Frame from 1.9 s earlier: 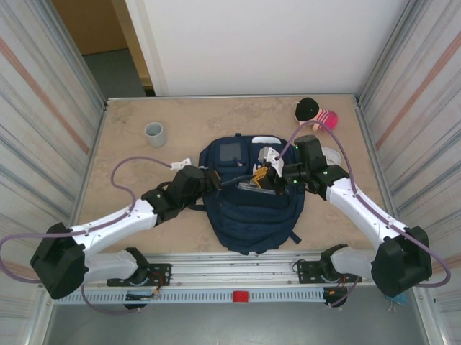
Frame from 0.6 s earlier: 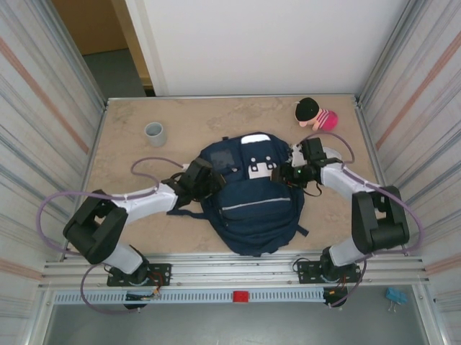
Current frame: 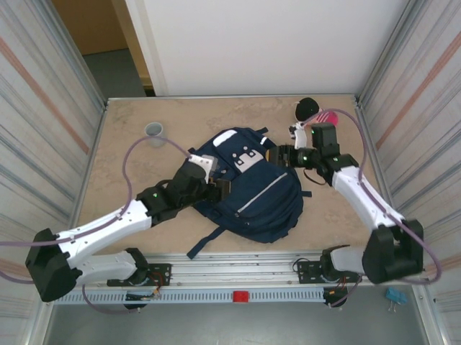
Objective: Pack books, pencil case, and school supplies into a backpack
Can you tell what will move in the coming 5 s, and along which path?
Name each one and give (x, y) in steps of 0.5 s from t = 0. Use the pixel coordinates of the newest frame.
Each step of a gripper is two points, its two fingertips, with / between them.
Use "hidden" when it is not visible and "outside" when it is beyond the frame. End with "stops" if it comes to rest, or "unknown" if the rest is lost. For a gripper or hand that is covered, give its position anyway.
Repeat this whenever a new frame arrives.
navy blue backpack: (248, 185) (248, 185) (241, 185) (236, 184) stops
robot's left gripper: (212, 179)/(227, 182) (233, 193)/(230, 212) (234, 201)/(234, 203) (243, 201)/(244, 202) (246, 197)/(246, 198) (251, 195)/(252, 196) (252, 193)/(252, 194) stops
robot's right gripper: (267, 154)/(278, 154) (275, 185)/(285, 190) (274, 188)/(282, 192) (274, 159)/(282, 162) (262, 203)/(271, 198) (259, 203)/(269, 195) (264, 193)/(267, 190) (262, 194)/(270, 188) (259, 192)/(267, 184) (265, 189)/(266, 188) (263, 189)/(269, 185)

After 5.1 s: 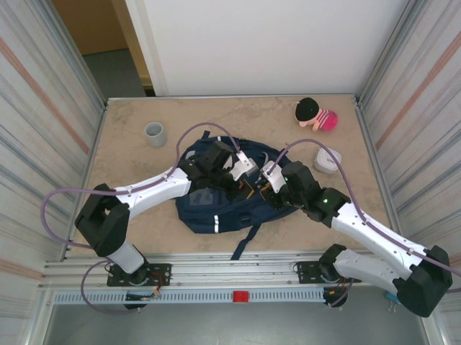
navy blue backpack: (233, 185) (233, 185) (233, 184) (234, 184) (237, 183) (238, 183) (238, 183) (235, 185) (234, 186) (229, 190) (224, 192)
robot's left gripper: (253, 191)/(253, 191) (250, 190)/(251, 191) (230, 185)/(240, 196) (185, 206)/(204, 202) (186, 169)/(204, 164) (226, 178)/(236, 198) (239, 197)/(239, 197) (219, 189)/(222, 207) (250, 192)/(252, 200) (227, 198)/(227, 200) (221, 193)/(226, 215)
robot's right gripper: (264, 189)/(266, 187) (272, 187)/(273, 186) (278, 187)/(278, 187) (271, 196)/(272, 196) (251, 210)/(252, 210) (251, 208)/(252, 207) (259, 202)/(260, 201) (264, 200)/(265, 200) (262, 201)/(263, 201) (265, 198)/(266, 198) (250, 208)/(250, 208)

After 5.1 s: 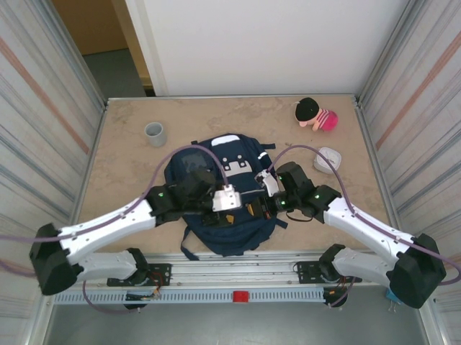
navy blue backpack: (223, 193) (223, 193) (221, 195) (221, 195) (221, 195) (221, 193) (221, 192) (223, 184) (236, 163) stops
robot's left gripper: (227, 194)/(231, 214) (237, 199)/(237, 200) (214, 195)/(217, 211) (246, 193)/(249, 205) (246, 200)/(246, 201) (240, 195)/(243, 213) (193, 182)/(218, 188) (183, 198)/(204, 197) (172, 149)/(199, 150) (121, 176)/(149, 172) (133, 172)/(158, 171)
robot's right gripper: (250, 208)/(251, 208) (267, 196)/(268, 196) (262, 200)/(262, 200) (261, 201)/(261, 201) (265, 192)/(266, 192) (264, 185)/(272, 185) (252, 171)/(267, 168) (252, 193)/(266, 193) (266, 155)/(289, 157) (316, 162)/(339, 169) (310, 162)/(333, 165)

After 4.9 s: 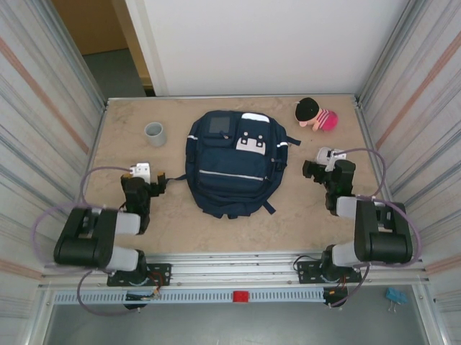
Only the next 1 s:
robot's left gripper: (131, 173)/(157, 172) (133, 160)/(158, 159) (134, 161)/(158, 160)

